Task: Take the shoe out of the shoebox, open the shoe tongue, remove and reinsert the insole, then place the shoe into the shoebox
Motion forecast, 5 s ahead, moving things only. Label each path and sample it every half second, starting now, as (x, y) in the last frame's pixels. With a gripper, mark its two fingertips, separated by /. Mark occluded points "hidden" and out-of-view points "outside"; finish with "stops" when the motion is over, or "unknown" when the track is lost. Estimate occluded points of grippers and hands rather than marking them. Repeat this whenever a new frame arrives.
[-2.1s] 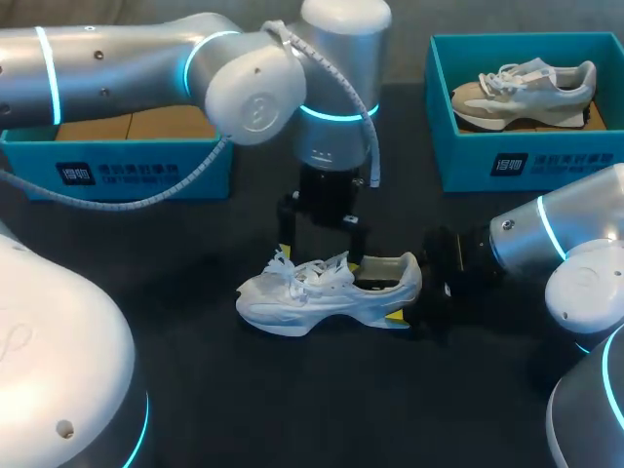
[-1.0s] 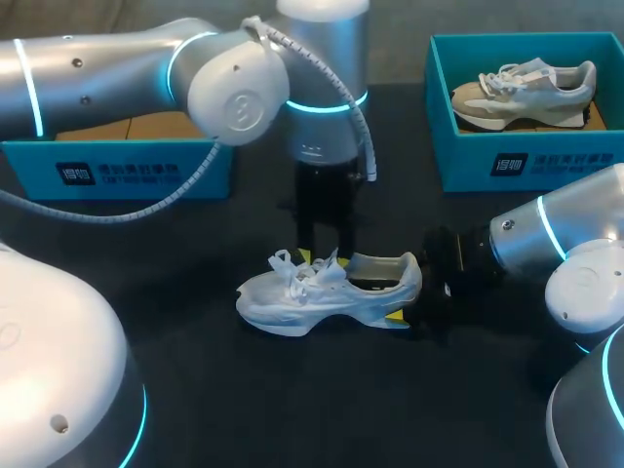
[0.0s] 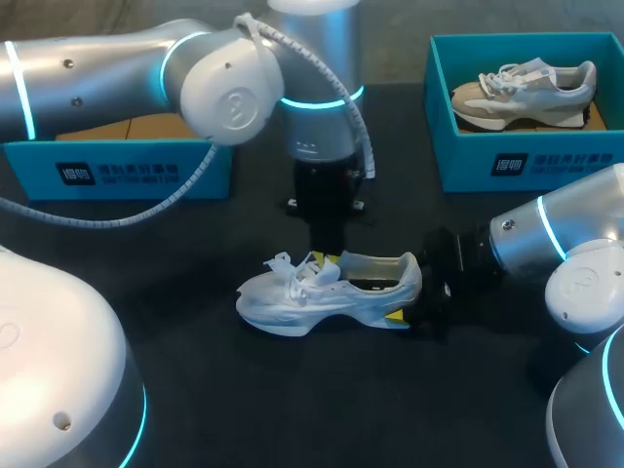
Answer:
robot's left gripper: (328, 264)/(330, 265) (292, 265)/(294, 265) (269, 274)/(272, 274) (259, 290)/(261, 290) (240, 300)/(261, 302) (223, 300)/(271, 305) (229, 273)/(274, 284) (242, 239)/(272, 267) (279, 213)/(287, 250) (316, 217)/(308, 236) (313, 226)/(312, 227)

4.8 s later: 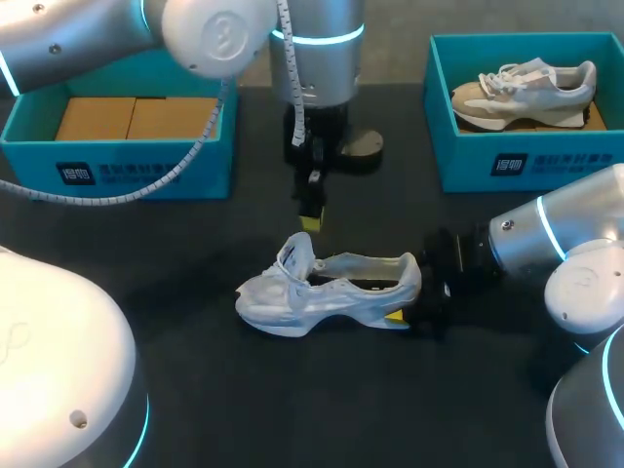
robot's left gripper: (313, 225)/(312, 227) (313, 226)/(313, 227) (337, 243)/(336, 244) (345, 255)/(345, 256) (347, 255)/(347, 255) (353, 267)/(353, 267) (360, 284)/(360, 284) (364, 297)/(364, 298) (361, 299)/(361, 307) (360, 296)/(359, 309) (357, 303)/(357, 304)

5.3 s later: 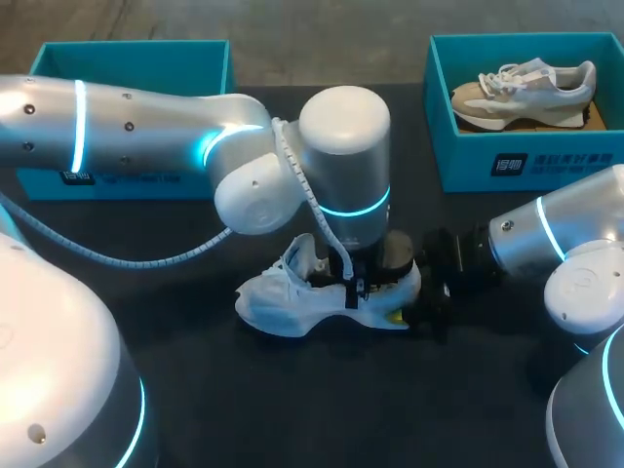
blue and black insole: (334, 295) (334, 291) (335, 287) (337, 285) (339, 284) (340, 283) (340, 283) (340, 283) (340, 283) (340, 282) (349, 276)
robot's left gripper: (355, 300)/(355, 301) (348, 291)/(348, 292) (345, 278)/(345, 279) (353, 267)/(353, 268) (368, 271)/(368, 272) (376, 255)/(374, 284) (368, 262)/(368, 299) (372, 260)/(375, 296) (376, 260)/(377, 287) (378, 266)/(380, 284) (383, 265)/(384, 268)

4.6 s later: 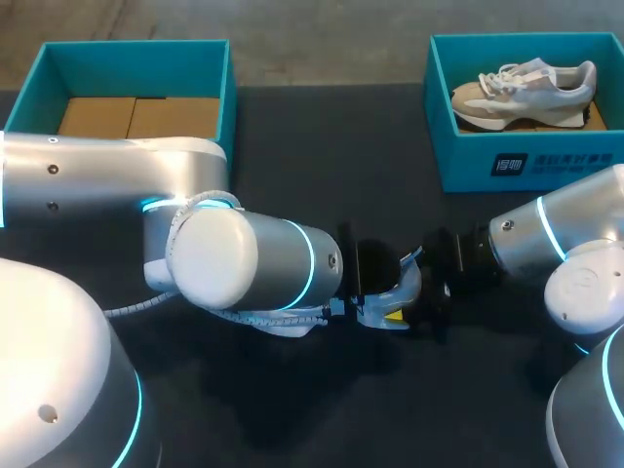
blue and black insole: (340, 282) (351, 275) (384, 237) (410, 217) (407, 216) (408, 213) (408, 193) (408, 169) (412, 157) (411, 155) (407, 160)
robot's left gripper: (377, 270)/(378, 280) (388, 261)/(389, 264) (418, 213)/(419, 216) (434, 195)/(435, 198) (431, 195)/(432, 198) (431, 190)/(432, 193) (428, 161)/(429, 163) (434, 130)/(436, 130) (437, 116)/(439, 116) (431, 110)/(431, 110) (413, 103)/(413, 103)

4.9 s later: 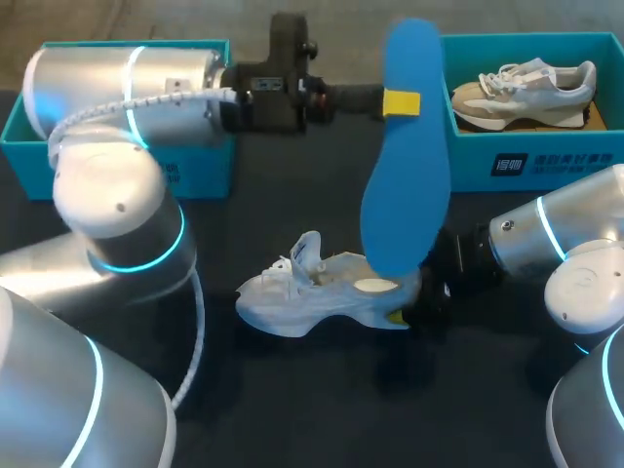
blue and black insole: (408, 156) (405, 175) (402, 194) (394, 195) (386, 192) (384, 188) stops
robot's left gripper: (418, 103)/(418, 103) (401, 107)/(401, 106) (405, 135)/(405, 134) (399, 148)/(399, 147) (387, 135)/(387, 135) stops
robot's right gripper: (389, 318)/(388, 281) (389, 318)/(388, 281) (389, 318)/(388, 281) (389, 318)/(388, 281) (389, 318)/(388, 281) (389, 318)/(388, 281) (389, 318)/(388, 281) (389, 321)/(388, 280) (397, 316)/(396, 275) (409, 304)/(410, 264) (408, 294)/(411, 252)

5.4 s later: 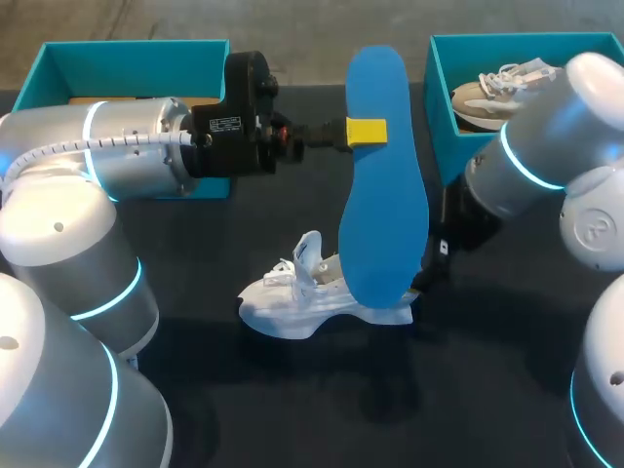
robot's right gripper: (407, 288)/(410, 245) (407, 283)/(405, 239) (397, 281)/(391, 237) (393, 281)/(387, 237) (394, 281)/(387, 237) (389, 280)/(383, 237) (388, 280)/(382, 237) (364, 270)/(358, 227) (356, 279)/(351, 239) (358, 287)/(355, 249) (357, 277)/(356, 267)

